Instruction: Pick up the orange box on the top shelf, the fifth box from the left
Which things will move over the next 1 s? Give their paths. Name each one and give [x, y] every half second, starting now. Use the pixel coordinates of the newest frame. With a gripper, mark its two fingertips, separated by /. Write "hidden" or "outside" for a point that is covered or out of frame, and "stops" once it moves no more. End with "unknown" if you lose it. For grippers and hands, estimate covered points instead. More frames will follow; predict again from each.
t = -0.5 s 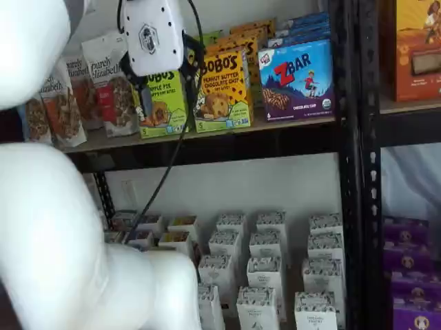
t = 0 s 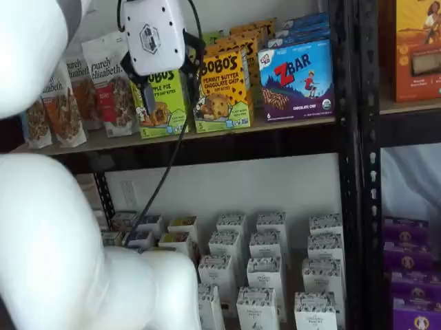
gripper: [155, 108]/[195, 103] [161, 100]/[200, 93] [174, 80]/[211, 73]

